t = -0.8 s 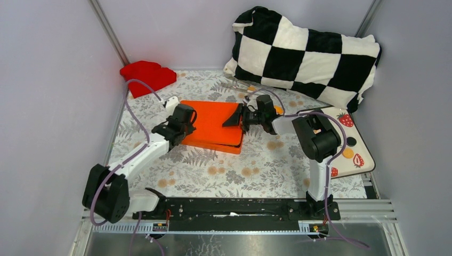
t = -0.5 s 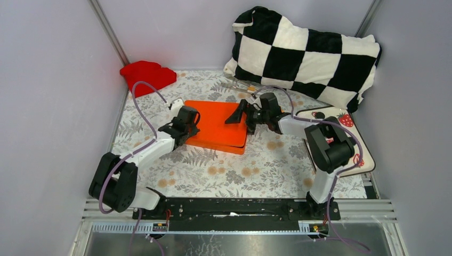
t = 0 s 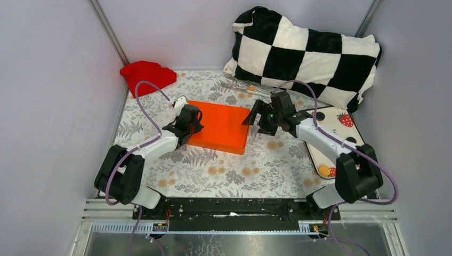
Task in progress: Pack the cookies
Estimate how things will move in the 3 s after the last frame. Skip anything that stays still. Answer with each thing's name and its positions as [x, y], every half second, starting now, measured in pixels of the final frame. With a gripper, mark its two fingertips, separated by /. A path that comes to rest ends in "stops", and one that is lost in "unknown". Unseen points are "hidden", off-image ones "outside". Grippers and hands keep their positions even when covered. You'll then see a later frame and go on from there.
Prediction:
orange box lid: [217, 125] [213, 125] [218, 125] [228, 126] [235, 126] stops
orange box base: [215, 129] [213, 129] [218, 129] [228, 129] [235, 129] stops
robot's left gripper: [199, 124]/[199, 124] [167, 109]/[167, 109] [175, 123]/[175, 123] [191, 134]/[191, 134] [194, 134]/[194, 134] [192, 119]/[192, 119] [190, 113]/[190, 113]
robot's right gripper: [244, 123]/[258, 130] [259, 136]/[259, 136] [251, 132]/[251, 132] [270, 115]/[270, 115] [268, 131]/[268, 131] [269, 118]/[269, 118] [273, 115]/[275, 115]

